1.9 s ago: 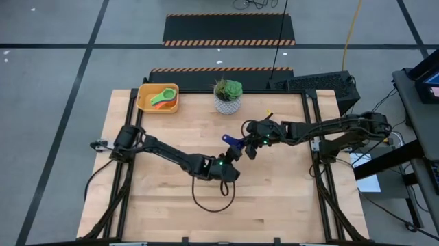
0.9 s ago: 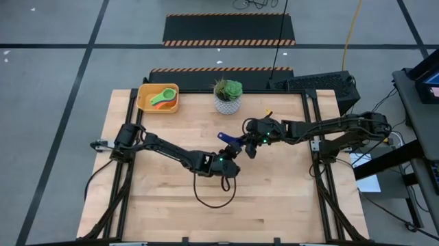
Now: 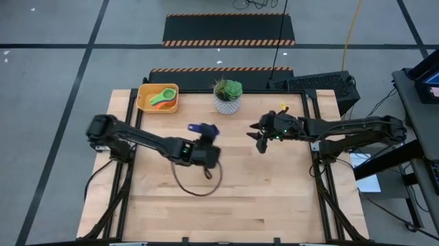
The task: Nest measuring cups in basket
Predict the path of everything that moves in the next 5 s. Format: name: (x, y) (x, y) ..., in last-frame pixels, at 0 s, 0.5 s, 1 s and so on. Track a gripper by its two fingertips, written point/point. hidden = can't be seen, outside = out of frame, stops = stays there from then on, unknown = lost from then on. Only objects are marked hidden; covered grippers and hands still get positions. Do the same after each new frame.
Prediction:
blue measuring cup: (205, 129) (172, 104) hidden hidden hidden (163, 96) stops
robot's left gripper: (217, 137)/(217, 137) (183, 109)/(183, 109) (172, 92)/(173, 93) (174, 96)/(174, 97) (173, 91)/(175, 96) (184, 108)/(185, 111) (186, 136)/(186, 136) (185, 141)/(185, 141) (184, 142)/(184, 142) (181, 137)/(181, 138) (181, 137)/(181, 138)
robot's right gripper: (246, 134)/(249, 127) (247, 134)/(250, 127) (247, 135)/(249, 128) (246, 135)/(248, 128) (246, 135)/(248, 128) (244, 138)/(245, 134) (248, 143)/(248, 143) (258, 150)/(258, 150) (265, 150)/(265, 150) (275, 148)/(275, 148) (276, 148)/(276, 148)

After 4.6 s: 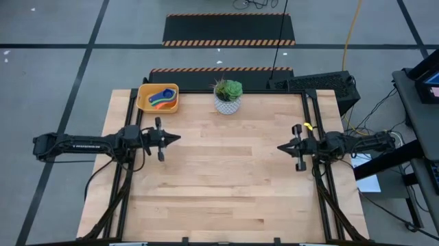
robot's left gripper: (181, 137)/(181, 138) (180, 137)/(180, 137) (177, 134)/(177, 135) (177, 140)/(177, 140) (174, 145)/(174, 145) (172, 147)/(172, 147) stops

